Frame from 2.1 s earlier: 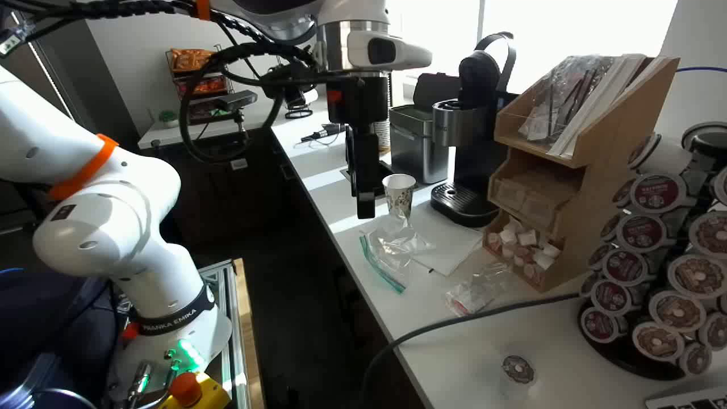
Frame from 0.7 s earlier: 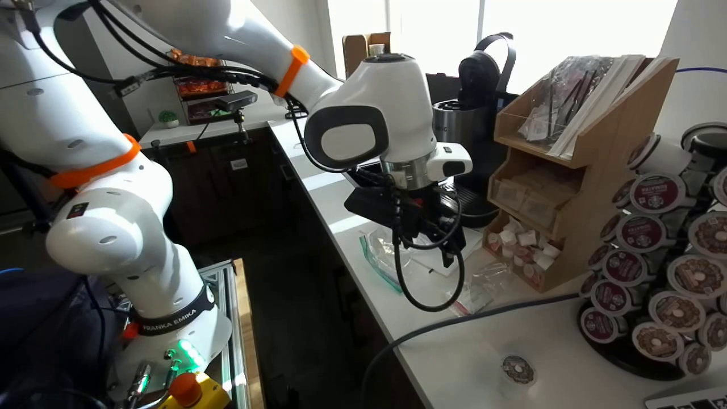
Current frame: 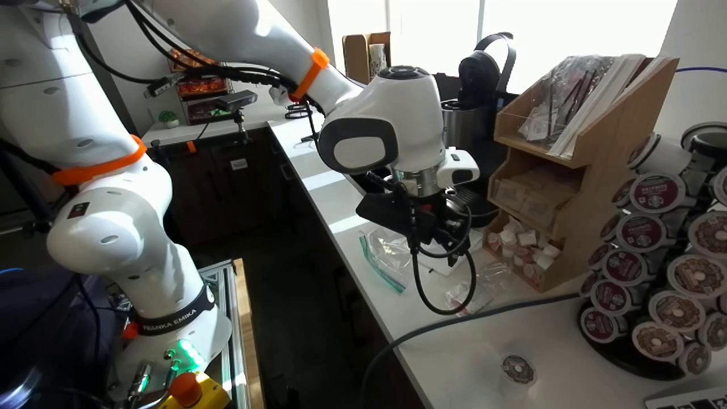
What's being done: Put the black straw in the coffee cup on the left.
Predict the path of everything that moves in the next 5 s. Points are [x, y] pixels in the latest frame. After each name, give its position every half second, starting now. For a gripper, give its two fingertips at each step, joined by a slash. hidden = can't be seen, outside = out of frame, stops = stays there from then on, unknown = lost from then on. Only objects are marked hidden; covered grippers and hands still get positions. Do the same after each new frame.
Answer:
gripper: [452, 263]/[414, 247] [456, 261]/[418, 246] [454, 272]/[423, 259] [438, 268]/[430, 265] [430, 267]/[429, 267] [430, 271]/[430, 270] [431, 271]/[430, 271] [430, 272]/[430, 272] [428, 277]/[428, 276] [424, 284]/[424, 284] [421, 292]/[421, 291]

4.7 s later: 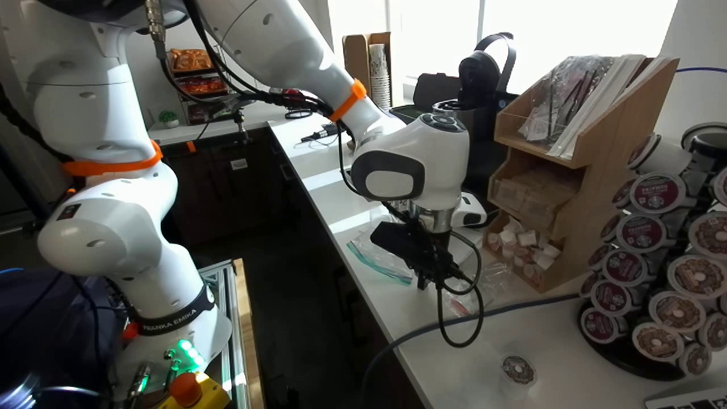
gripper: [423, 287]/[422, 287] [421, 291]/[421, 291] [427, 280]/[426, 280] [435, 270]/[435, 270] [435, 267]/[435, 267] [436, 268]/[436, 268] [439, 266]/[438, 266] [434, 266]/[434, 266] [433, 269]/[432, 269] stops

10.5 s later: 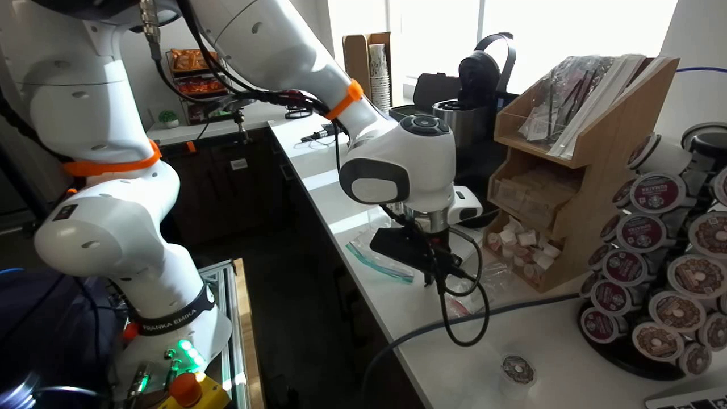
black straw: [440, 274] hidden hidden [426, 294] stops
gripper: [430, 282]/[429, 281] [422, 290]/[422, 289] [416, 297]/[415, 297] [414, 303]/[413, 302] [415, 304]/[415, 304] [421, 296]/[419, 295] [438, 296]/[416, 282] [445, 292]/[413, 270] [450, 298]/[418, 276] [448, 295]/[420, 276] [440, 294]/[428, 286]

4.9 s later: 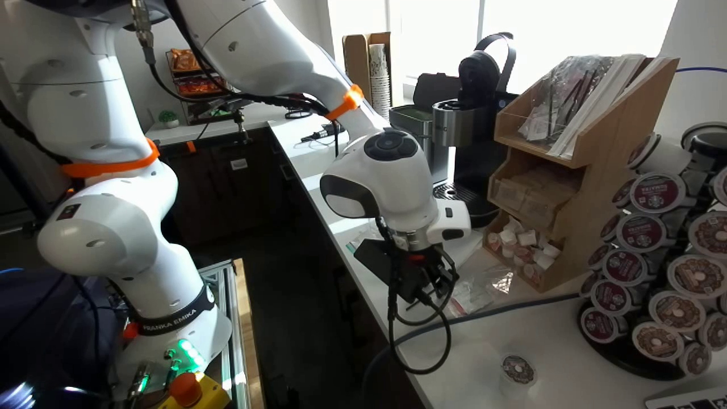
black straw: [425, 295] [425, 295] [425, 295] [425, 295] [425, 295] [425, 295] [425, 295] [425, 295] [427, 281] [431, 263] [428, 232]
gripper: [441, 295]/[426, 284] [441, 295]/[428, 285] [445, 299]/[423, 282] [446, 299]/[422, 281] [447, 300]/[422, 281] [446, 296]/[425, 278] [441, 297]/[427, 284] [434, 292]/[433, 292] [434, 292]/[433, 291] [439, 270]/[438, 270] [440, 223]/[440, 223]

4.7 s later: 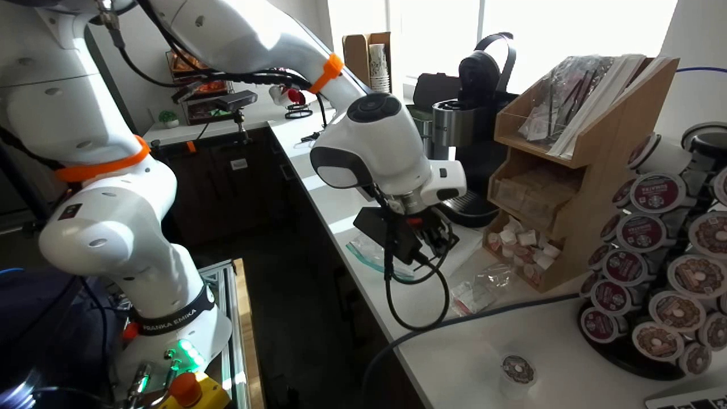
black straw: [432, 257] [426, 220] [420, 183] [414, 175] [418, 177] [417, 179] [413, 179] [410, 177] [406, 176] stops
gripper: [439, 255]/[439, 254] [443, 209]/[442, 208] [435, 172]/[435, 171] [426, 165]/[426, 165] [432, 165]/[432, 165] [430, 174]/[429, 174] [425, 164]/[424, 164] [421, 165]/[420, 165] [416, 169]/[416, 169] stops

